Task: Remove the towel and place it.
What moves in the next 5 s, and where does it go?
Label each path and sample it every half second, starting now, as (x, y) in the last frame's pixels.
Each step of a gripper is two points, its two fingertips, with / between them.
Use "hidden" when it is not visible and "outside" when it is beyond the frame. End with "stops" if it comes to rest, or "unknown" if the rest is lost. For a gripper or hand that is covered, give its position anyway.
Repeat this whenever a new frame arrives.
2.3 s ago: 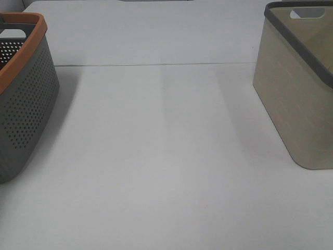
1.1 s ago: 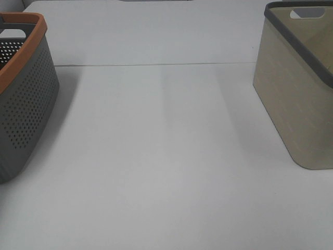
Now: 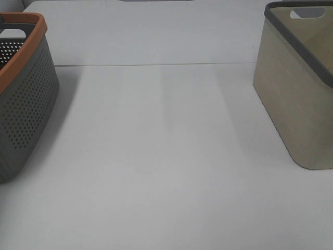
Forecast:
brown towel: hidden hidden hidden hidden hidden hidden hidden (3, 54) (9, 28) (53, 27) (164, 48)

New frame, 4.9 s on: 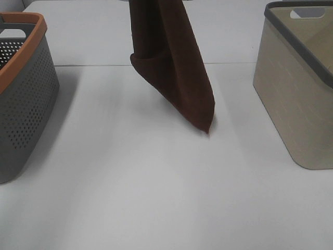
brown towel: (170, 50) (127, 35) (158, 42) (149, 34) (175, 51) (168, 44) (179, 46) (167, 44) (161, 41) (168, 41) (170, 42)
right gripper: outside outside outside (288, 60)/(313, 44) (243, 33)/(269, 20) (178, 49)/(207, 23) (156, 80)/(187, 46) (163, 80)/(195, 50) (163, 74)/(197, 42) (156, 74)/(187, 40) (134, 79)/(149, 34)

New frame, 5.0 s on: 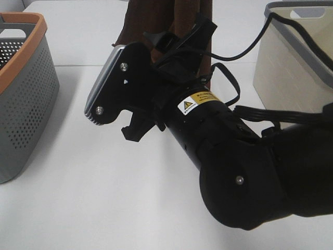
brown towel: (170, 42) (179, 44) (177, 45) (169, 45) (157, 48) (145, 61) (138, 66) (142, 68) (153, 55) (151, 45) (156, 50)
right gripper: (134, 79)/(149, 34) (162, 75)/(184, 49) (176, 70)/(186, 59) (180, 59)/(186, 55) (179, 42)/(184, 38) (179, 21)/(184, 17) (178, 9)/(184, 5) (193, 4)/(198, 1) outside outside outside

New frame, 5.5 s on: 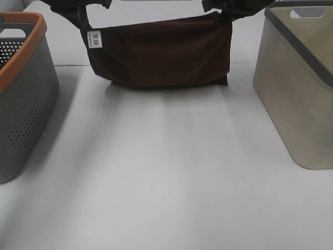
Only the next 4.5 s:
brown towel: (161, 54) (163, 83) (165, 106) (167, 119) (165, 130) stops
left gripper: (84, 30)/(89, 29) (87, 74)/(92, 74) (88, 114)/(93, 113) (86, 131)/(98, 132) (84, 134)/(110, 138) (73, 94)/(104, 99) outside outside outside outside
right gripper: (221, 23)/(226, 24) (225, 51)/(231, 52) (231, 80)/(236, 81) (231, 102)/(242, 104) (225, 116)/(248, 118) (234, 83)/(259, 84) (277, 35)/(307, 40) (318, 103)/(332, 106) outside outside

